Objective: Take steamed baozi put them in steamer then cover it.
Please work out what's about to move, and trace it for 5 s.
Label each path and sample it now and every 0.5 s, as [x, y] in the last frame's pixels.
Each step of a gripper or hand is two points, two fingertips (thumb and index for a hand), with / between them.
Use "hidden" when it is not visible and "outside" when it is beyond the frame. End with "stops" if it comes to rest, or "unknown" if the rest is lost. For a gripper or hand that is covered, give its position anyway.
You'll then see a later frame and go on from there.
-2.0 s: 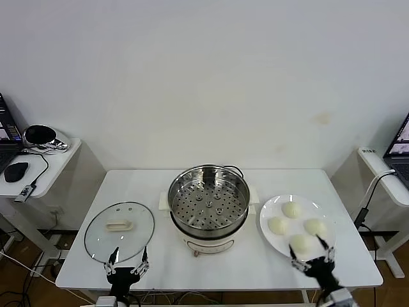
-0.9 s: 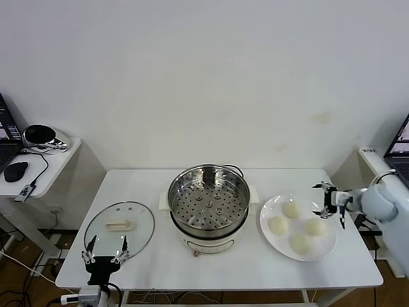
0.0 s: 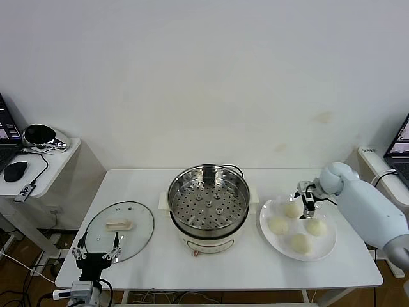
white baozi: [291, 210] [291, 205] [291, 198] [286, 185] [252, 163] [221, 170] [210, 182] stops
human hand: outside outside outside outside outside outside [46, 255]/[46, 263] [23, 274]/[22, 284] [40, 254]/[39, 262] [36, 271]/[34, 280] [40, 262]/[39, 270]
robot's left gripper: [87, 230]/[118, 231] [85, 230]/[116, 230] [85, 230]/[115, 230] [85, 229]/[116, 229] [81, 226]/[111, 226] [77, 227]/[108, 226] [76, 227]/[107, 226] [75, 228]/[107, 227] [74, 226]/[106, 225] [76, 220]/[108, 221] [78, 222]/[109, 222]
robot's right gripper: [293, 199]/[297, 218] [291, 201]/[294, 217] [291, 198]/[295, 211] [277, 166]/[281, 180] [233, 152]/[242, 167] [205, 173]/[219, 182] [203, 181]/[219, 187] [199, 179]/[220, 186] [208, 165]/[227, 179] [260, 175]/[272, 199] [291, 198]/[299, 222]

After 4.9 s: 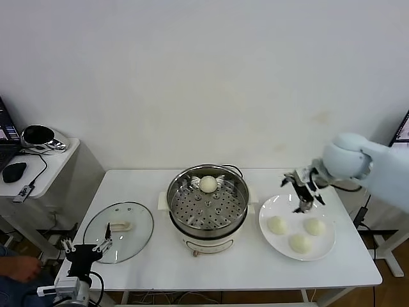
white baozi: [277, 225] [277, 225] [277, 225] [277, 225] [277, 220] [279, 199] [260, 180] [222, 176] [205, 187] [189, 197] [186, 199]
human hand: [40, 262]/[39, 270] [40, 264]/[38, 272] [39, 266]/[38, 274] [38, 268]/[37, 276] [36, 266]/[34, 274] [31, 246]/[29, 255] [28, 233]/[26, 244] outside outside outside outside
robot's right gripper: [289, 194]/[298, 218] [290, 209]/[297, 232] [279, 212]/[286, 234] [275, 215]/[281, 233] [276, 217]/[280, 230] [285, 197]/[288, 211] [254, 164]/[258, 180] [203, 175]/[204, 191] [192, 189]/[192, 205] [189, 189]/[189, 209] [211, 174]/[214, 196]

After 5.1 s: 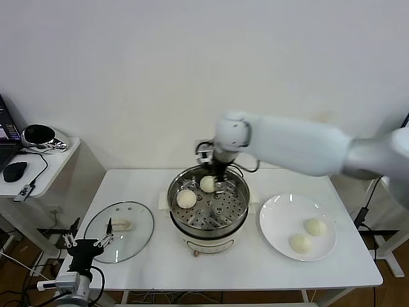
white baozi: [300, 243] [300, 243] [300, 243] [300, 243] [299, 239] [299, 230] [298, 221] [284, 213] [250, 208] [216, 202] [206, 212]
robot's left gripper: [80, 216]/[111, 216] [84, 218]/[115, 219] [83, 220]/[115, 221] [79, 222]/[110, 223] [78, 223]/[110, 224] [79, 224]/[111, 224] [79, 222]/[111, 223] [80, 220]/[111, 221] [77, 221]/[108, 221] [74, 223]/[106, 223] [72, 223]/[105, 223]
robot's right gripper: [221, 171]/[226, 194] [281, 183]/[289, 208] [309, 214]/[319, 239] [307, 227]/[315, 251] [301, 231]/[308, 254] [299, 235]/[305, 253] [300, 226]/[305, 242] [283, 179]/[287, 196] [230, 171]/[240, 187] [204, 194]/[220, 205] [198, 213]/[216, 220]

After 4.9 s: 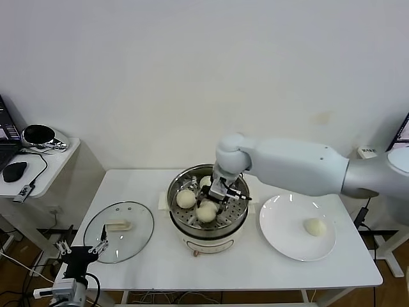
white baozi: [315, 226] [315, 226] [315, 226] [315, 226] [315, 226] [315, 226] [315, 226] [315, 226] [314, 217] [293, 192] [248, 178]
robot's left gripper: [73, 223]/[105, 223] [74, 223]/[106, 223] [75, 219]/[107, 219] [82, 217]/[114, 218] [81, 218]/[113, 220] [78, 221]/[110, 223] [77, 221]/[109, 222] [77, 221]/[109, 223] [76, 221]/[108, 222] [80, 219]/[111, 220] [79, 219]/[110, 220]
robot's right gripper: [199, 210]/[216, 217] [194, 211]/[218, 220] [220, 179]/[240, 196] [290, 179]/[298, 204] [321, 205]/[327, 228] [322, 215]/[328, 237] [315, 213]/[318, 234] [313, 219]/[316, 234] [316, 214]/[319, 228] [292, 177]/[294, 192] [243, 171]/[244, 187]

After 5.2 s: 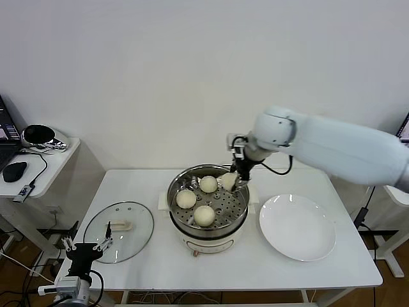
white baozi: [231, 182] [227, 191] [226, 198] stops
robot's left gripper: [78, 219]/[110, 220] [77, 218]/[109, 219] [77, 219]/[109, 219] [78, 219]/[109, 220] [82, 217]/[114, 218] [86, 215]/[118, 217] [96, 211]/[115, 225] [111, 216]/[115, 232] [114, 211]/[115, 226] [114, 203]/[114, 219] [114, 203]/[115, 215]
robot's right gripper: [231, 176]/[232, 192] [228, 186]/[228, 200] [228, 187]/[228, 207] [229, 172]/[228, 194] [233, 149]/[222, 172] [275, 154]/[251, 169] [353, 199]/[322, 200] [395, 220]/[359, 214] [401, 232]/[364, 223] [401, 236]/[364, 228] [397, 238]/[361, 230]

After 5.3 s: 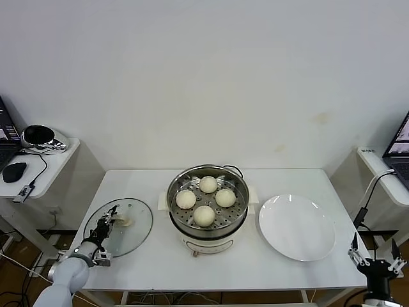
glass lid with cream handle: [118, 228] [117, 228] [107, 225] [96, 217] [124, 204] [159, 198] [192, 194] [206, 195] [207, 196] stops
robot's left gripper: [117, 204]/[117, 211] [117, 208]/[117, 210] [106, 203]/[107, 204] [89, 191]/[91, 193] [106, 172]/[107, 174] [152, 171]/[153, 173] [189, 168]/[190, 170] [205, 167]/[205, 169] [205, 171]/[205, 173] stops
robot's right gripper: [394, 239]/[358, 231] [392, 239]/[357, 232] [390, 236]/[354, 229] [380, 231]/[345, 226] [370, 227]/[336, 223] [359, 226]/[327, 223] [355, 227]/[323, 224] [357, 228]/[325, 225] [355, 228]/[323, 225] stops

